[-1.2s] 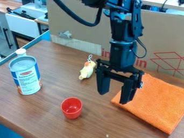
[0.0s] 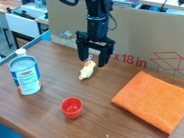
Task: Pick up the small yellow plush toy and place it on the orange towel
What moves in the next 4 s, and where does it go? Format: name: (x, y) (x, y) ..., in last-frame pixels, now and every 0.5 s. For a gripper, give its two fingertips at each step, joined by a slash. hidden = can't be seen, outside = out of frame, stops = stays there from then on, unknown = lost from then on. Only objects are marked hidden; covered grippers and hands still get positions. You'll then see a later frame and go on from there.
yellow plush toy: (87, 70) (87, 70) (87, 70) (86, 71) (93, 58) (129, 96) hidden hidden hidden
black robot gripper: (83, 60)/(101, 67) (80, 65)/(98, 71) (78, 71)/(95, 76) (79, 77)/(89, 80) (87, 65)/(95, 68) (120, 104)/(128, 109) outside outside outside

